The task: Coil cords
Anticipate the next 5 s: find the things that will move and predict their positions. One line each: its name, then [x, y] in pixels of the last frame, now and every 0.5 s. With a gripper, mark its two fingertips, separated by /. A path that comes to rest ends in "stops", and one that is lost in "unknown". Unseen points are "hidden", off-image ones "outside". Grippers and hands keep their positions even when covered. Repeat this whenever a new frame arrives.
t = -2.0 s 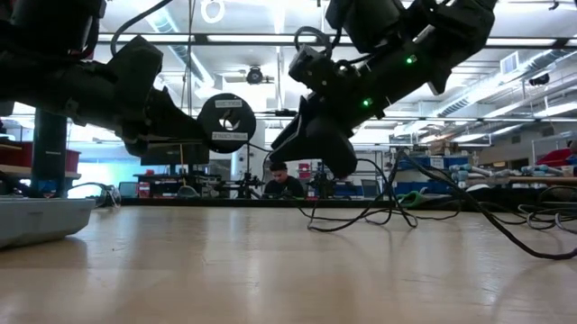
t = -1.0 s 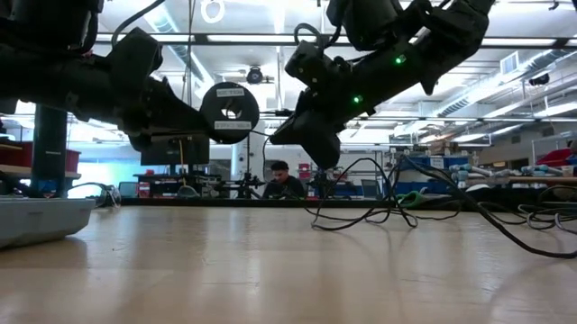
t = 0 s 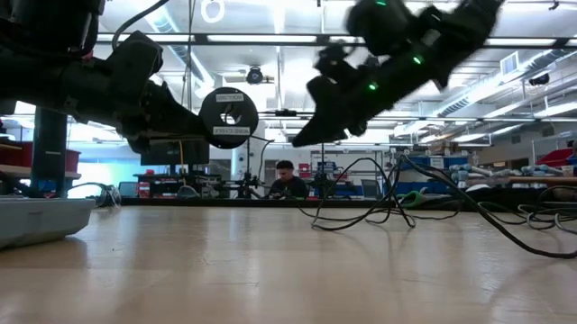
black cable spool: [228, 118] [230, 106] [230, 107] [230, 107] [230, 106] [231, 103] [231, 103] [230, 107] [229, 109] [229, 111] [229, 115]
thin black cord: [353, 198] [353, 197] [352, 197] [351, 197] [351, 197] [350, 196] [350, 195] [353, 193] [354, 191] [355, 188] [352, 184]
robot's left gripper: [215, 131]/[215, 131] [218, 120]/[218, 120] [218, 120]/[218, 120] [218, 121]/[218, 121] [218, 121]/[218, 121] [219, 116]/[219, 116] [219, 116]/[219, 116] [218, 122]/[218, 122] [218, 122]/[218, 122] [216, 125]/[216, 125] [210, 134]/[210, 134]
robot's right gripper: [295, 144]/[295, 144] [273, 158]/[277, 161] [253, 161]/[258, 166] [260, 157]/[260, 157] [258, 161]/[261, 164] [257, 155]/[260, 159] [255, 146]/[255, 146] [259, 136]/[259, 136] [295, 120]/[295, 120] [295, 116]/[295, 116] [278, 86]/[278, 86]

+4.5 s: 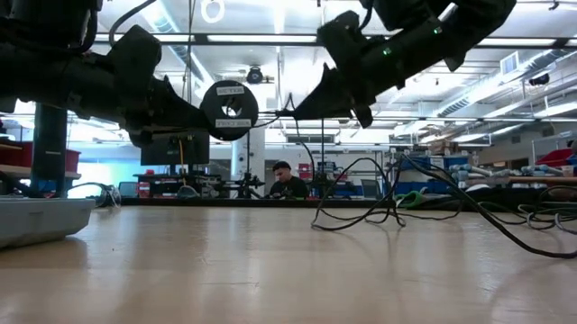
black cable spool: [229, 111] [229, 115] [228, 120] [228, 123] [228, 125] [228, 126] [229, 126] [231, 125] [232, 124] [235, 120] [237, 107]
thin black cord: [355, 188] [352, 184] [350, 180] [348, 184] [346, 187] [339, 183] [334, 181] [331, 182] [328, 183] [326, 188] [325, 194]
robot's left gripper: [216, 125]/[216, 125] [210, 134]/[210, 134] [212, 137]/[212, 137] [217, 132]/[217, 132] [215, 135]/[215, 135] [215, 136]/[215, 136] [217, 137]/[217, 137] [218, 138]/[218, 138] [219, 137]/[219, 137] [222, 130]/[222, 130] [226, 120]/[226, 120]
robot's right gripper: [295, 116]/[295, 116] [278, 86]/[278, 86] [271, 56]/[271, 56] [263, 114]/[263, 114] [264, 110]/[264, 110] [252, 86]/[252, 86] [259, 94]/[259, 94] [245, 67]/[245, 67] [230, 66]/[230, 66] [216, 98]/[216, 98] [231, 124]/[231, 124]

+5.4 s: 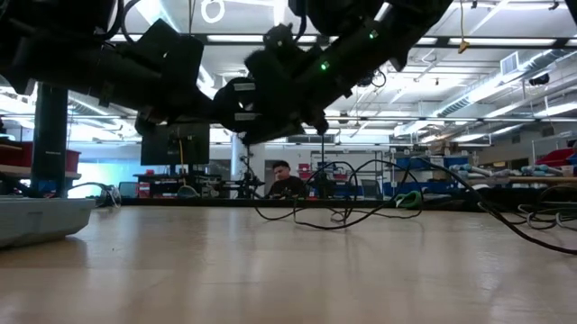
black cable spool: [239, 104] [237, 111] [234, 118] [234, 117] [235, 115] [235, 114] [235, 116] [235, 118] stops
thin black cord: [325, 195] [323, 196] [322, 197] [322, 197] [322, 197] [319, 200] [331, 194] [343, 188] [339, 188] [331, 190] [325, 192]
robot's left gripper: [229, 117]/[229, 117] [224, 124]/[224, 124] [222, 129]/[222, 129] [222, 129]/[222, 129] [223, 127]/[223, 127] [223, 126]/[223, 126] [222, 127]/[222, 127] [222, 130]/[222, 130] [226, 132]/[226, 132] [223, 132]/[223, 132] [220, 128]/[220, 128]
robot's right gripper: [248, 143]/[248, 143] [262, 158]/[264, 158] [277, 177]/[281, 176] [284, 136]/[286, 140] [218, 154]/[222, 161] [214, 189]/[220, 191] [257, 210]/[257, 210] [286, 130]/[286, 130] [256, 82]/[256, 82] [210, 117]/[211, 117] [218, 139]/[220, 140]

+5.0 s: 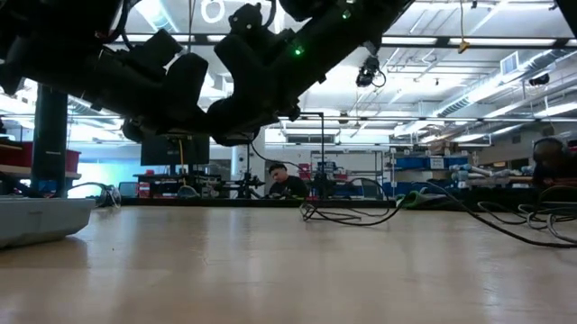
black cable spool: [234, 121] [217, 119] stops
robot's left gripper: [220, 128]/[220, 128] [205, 131]/[205, 131] stops
robot's right gripper: [218, 139]/[220, 140] [249, 189]/[253, 188] [247, 173]/[250, 174] [279, 148]/[283, 152] [260, 148]/[265, 151] [265, 161]/[266, 161] [267, 164]/[269, 164] [267, 165]/[269, 165] [273, 172]/[275, 170] [262, 148]/[265, 148] [267, 155]/[268, 155]

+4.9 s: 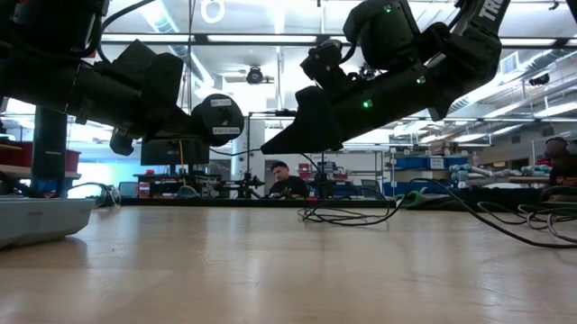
black cable spool: [218, 120] [219, 121] [225, 117] [224, 119] [223, 118] [223, 116] [223, 113] [225, 108] [227, 105] [227, 107] [230, 114]
thin black cord: [331, 198] [331, 195] [290, 167] [272, 188] [270, 199] [273, 202] [275, 202] [271, 202] [265, 202] [272, 201] [305, 192]
robot's left gripper: [206, 132]/[206, 132] [207, 132]/[207, 132] [214, 129]/[214, 129] [214, 129]/[214, 129] [214, 128]/[214, 128] [212, 128]/[212, 128] [213, 125]/[213, 125] [217, 118]/[217, 118] [217, 117]/[217, 117] [217, 120]/[217, 120] [216, 127]/[216, 127]
robot's right gripper: [264, 150]/[265, 150] [284, 135]/[284, 135] [228, 61]/[228, 61] [201, 121]/[202, 121] [229, 162]/[231, 161] [287, 198]/[288, 197] [297, 156]/[298, 157] [234, 179]/[239, 176] [213, 175]/[219, 172] [229, 205]/[229, 205] [290, 153]/[290, 153]

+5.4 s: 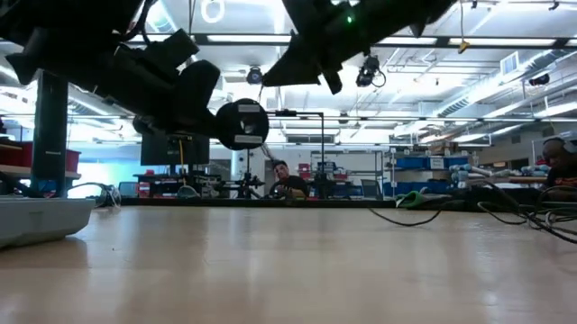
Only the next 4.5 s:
black cable spool: [242, 124] [242, 128] [241, 125] [240, 122] [236, 120] [227, 118] [217, 117] [218, 115] [219, 114] [223, 88]
thin black cord: [301, 171] [302, 183] [300, 181] [298, 179] [293, 181] [286, 191] [278, 201] stops
robot's left gripper: [229, 135]/[229, 135] [228, 137]/[228, 137] [228, 138]/[228, 138] [228, 138]/[228, 138] [230, 135]/[230, 135] [221, 136]/[221, 136] [210, 134]/[210, 134] [210, 134]/[210, 134] [211, 133]/[211, 133] [219, 110]/[219, 110]
robot's right gripper: [264, 82]/[264, 82] [278, 105]/[278, 105] [306, 122]/[306, 122] [270, 65]/[270, 65] [227, 105]/[227, 105] [244, 164]/[244, 164] [260, 188]/[260, 188] [284, 186]/[284, 186] [299, 120]/[299, 120] [272, 167]/[274, 168]

